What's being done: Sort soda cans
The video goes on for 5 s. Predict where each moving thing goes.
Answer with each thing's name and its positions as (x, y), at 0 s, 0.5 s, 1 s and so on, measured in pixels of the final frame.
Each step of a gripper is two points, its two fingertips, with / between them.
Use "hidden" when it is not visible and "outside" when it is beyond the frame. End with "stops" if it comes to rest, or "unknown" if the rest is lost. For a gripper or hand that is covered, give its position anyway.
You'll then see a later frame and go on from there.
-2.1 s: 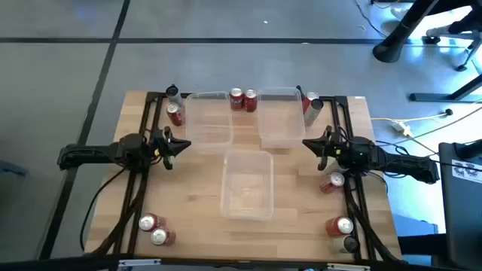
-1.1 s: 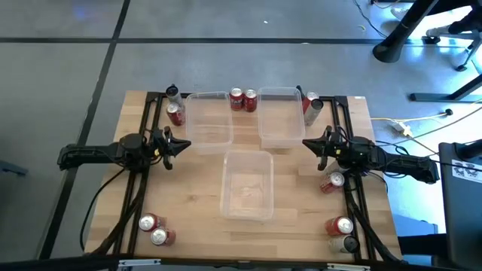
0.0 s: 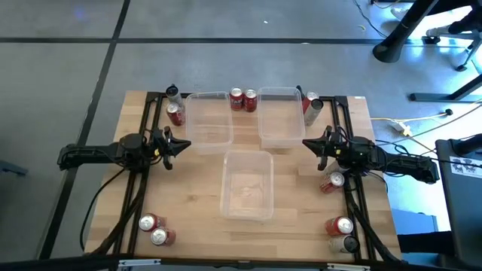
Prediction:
robot's left gripper: (191, 143)/(191, 144) (191, 143)/(191, 144) (191, 143)/(191, 144) (190, 142)/(190, 142) (188, 135)/(188, 135) stops
robot's right gripper: (302, 142)/(303, 141) (302, 142)/(303, 141) (302, 142)/(303, 141) (306, 137)/(306, 136) (325, 113)/(326, 113) (329, 97)/(330, 96) (318, 91)/(319, 90) (319, 95)/(321, 93) (314, 108)/(323, 98) (313, 107)/(323, 98) (309, 109)/(319, 100)

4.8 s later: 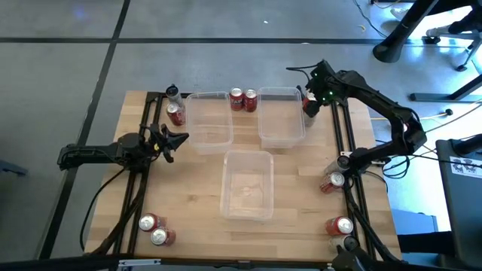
grey bottle with black cap: (313, 112) (313, 112) (313, 112) (313, 112) (315, 111) (319, 109) (321, 101) (311, 96) (286, 114) (273, 154) (267, 186)
robot's right gripper: (309, 109)/(319, 100) (311, 108)/(321, 99) (313, 107)/(323, 97) (313, 113)/(323, 104) (314, 115)/(322, 107) (320, 110)/(328, 102) (329, 100)/(338, 91) (318, 95)/(326, 86) (296, 117)/(299, 104) (284, 158)/(282, 143) (276, 188)/(272, 173)

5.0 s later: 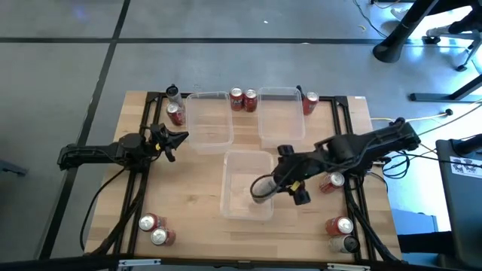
grey bottle with black cap: (267, 186) (263, 180) (259, 174) stops
robot's right gripper: (276, 188)/(272, 173) (264, 175)/(263, 161) (262, 175)/(261, 162) (262, 177)/(261, 162) (264, 177)/(262, 160) (280, 171)/(280, 151) (310, 173)/(311, 153) (315, 168)/(319, 149) (331, 171)/(335, 154) (339, 170)/(341, 153) (341, 169)/(343, 153)

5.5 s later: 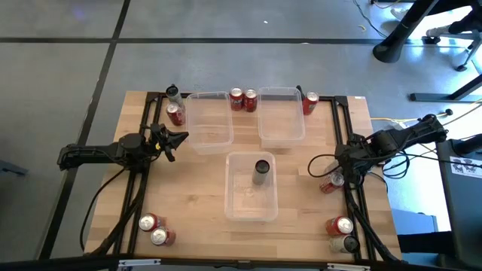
grey bottle with black cap: (337, 166) (337, 166) (335, 164) (329, 160) (313, 162) (298, 168) (282, 175) (271, 182) (266, 186) (261, 190) (261, 189)
robot's right gripper: (342, 170)/(345, 154) (341, 169)/(345, 153) (340, 165)/(343, 154) (335, 162)/(339, 151) (318, 164)/(321, 151) (303, 171)/(305, 157) (293, 174)/(294, 159) (277, 188)/(276, 173) (270, 190)/(269, 176) (266, 191)/(265, 177) (266, 192)/(264, 176)

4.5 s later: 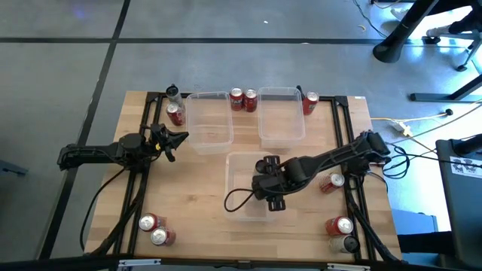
robot's left gripper: (189, 134)/(189, 134) (189, 134)/(189, 134) (188, 134)/(189, 135) (188, 132)/(189, 136) (188, 132)/(189, 136) (184, 134)/(183, 140) (203, 140)/(202, 147) (212, 143)/(212, 150) stops
robot's right gripper: (266, 191)/(265, 177) (266, 192)/(264, 176) (267, 193)/(265, 174) (268, 189)/(266, 169) (292, 206)/(290, 184) (320, 237)/(320, 213) (343, 245)/(350, 224) (346, 246)/(352, 226) (357, 249)/(363, 228) (350, 256)/(355, 236) (346, 251)/(351, 231)

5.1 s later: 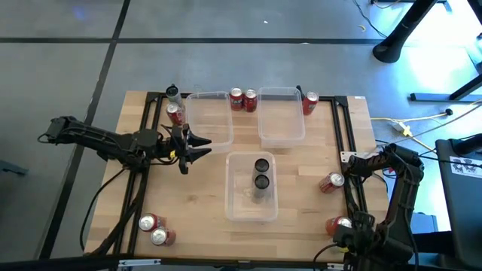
grey bottle with black cap: (344, 244) (344, 244) (344, 244) (344, 244) (344, 244) (344, 244) (321, 242) (303, 226) (284, 211) (269, 199) (266, 200)
robot's right gripper: (347, 252)/(352, 231) (346, 251)/(352, 231) (348, 251)/(354, 232) (346, 254)/(354, 236) (350, 253)/(357, 237) (351, 252)/(357, 239) (325, 244)/(330, 229) (303, 226)/(304, 209) (285, 200)/(286, 184) (278, 202)/(276, 187) (278, 201)/(275, 187)

